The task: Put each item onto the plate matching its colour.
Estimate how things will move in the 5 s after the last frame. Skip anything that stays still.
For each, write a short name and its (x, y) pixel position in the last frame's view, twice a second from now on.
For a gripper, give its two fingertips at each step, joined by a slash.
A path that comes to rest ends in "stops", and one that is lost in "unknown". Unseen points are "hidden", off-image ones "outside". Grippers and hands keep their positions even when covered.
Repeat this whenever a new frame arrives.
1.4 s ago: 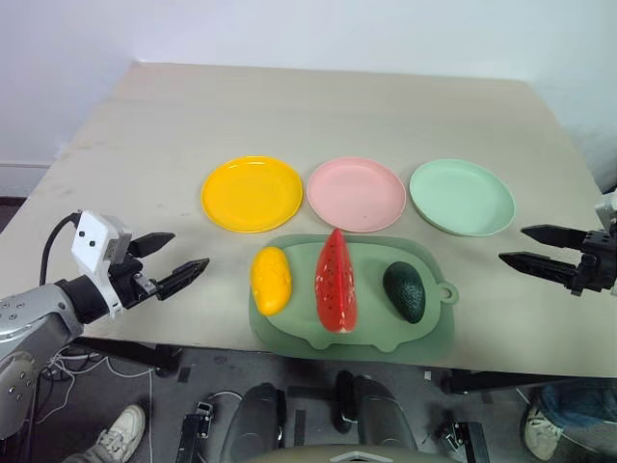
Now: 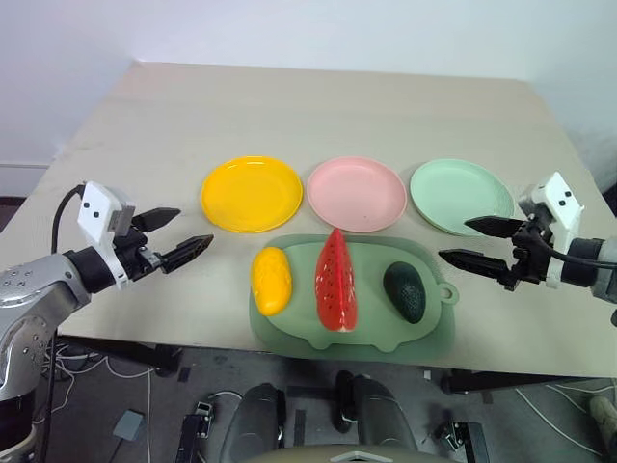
dark green avocado: (405, 291) (405, 291) (423, 255) (452, 194) (463, 188) hidden (463, 190) stops
red watermelon slice: (335, 284) (335, 284) (335, 284) (335, 284) (330, 284) (329, 284) (324, 279) (317, 274) (317, 273) (332, 269) (346, 265)
left gripper: (181, 210)/(214, 235) (185, 215)/(219, 239) (186, 214)/(220, 239) (185, 215)/(220, 239) (189, 216)/(224, 238) (195, 209)/(228, 232) (202, 210)/(235, 233) stops
right gripper: (464, 223)/(438, 253) (435, 254)/(406, 281) (434, 236)/(408, 261) (458, 184)/(434, 208) (461, 176)/(443, 201) (399, 200)/(378, 228) (352, 237)/(325, 261) (367, 221)/(338, 251) (346, 218)/(322, 245) (347, 235)/(329, 261) (349, 251)/(335, 277)

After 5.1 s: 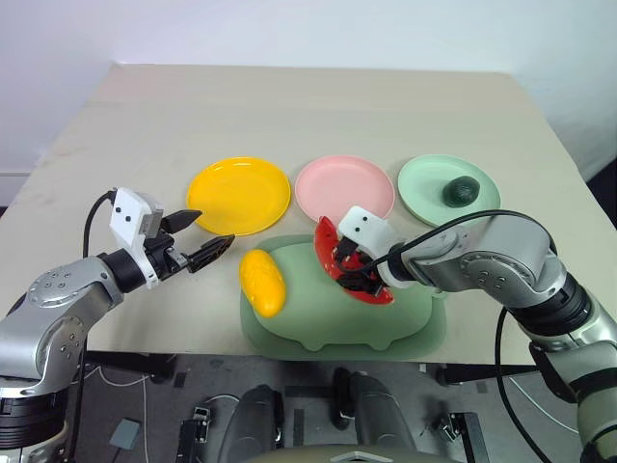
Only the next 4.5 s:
red watermelon slice: (349, 264) (349, 233) (346, 198) (345, 178) (347, 178) (347, 178) stops
yellow mango: (263, 283) (263, 283) (263, 283) (263, 283) (265, 283) (269, 279) (261, 271) (256, 265) (229, 191) (238, 190)
left gripper: (202, 212)/(235, 235) (198, 208)/(232, 232) (192, 203)/(229, 227) (199, 205)/(238, 228) (234, 259)/(270, 271) (251, 272)/(288, 280) (244, 274)/(278, 282) (239, 271)/(273, 280) (212, 198)/(244, 205) (215, 185)/(256, 195)
right gripper: (349, 255)/(336, 281) (357, 219)/(341, 243) (363, 178)/(342, 202) (369, 123)/(347, 165) (373, 107)/(347, 148) (376, 97)/(348, 141) (387, 205)/(373, 246) (382, 238)/(369, 275) (359, 249)/(346, 287) (364, 246)/(348, 281)

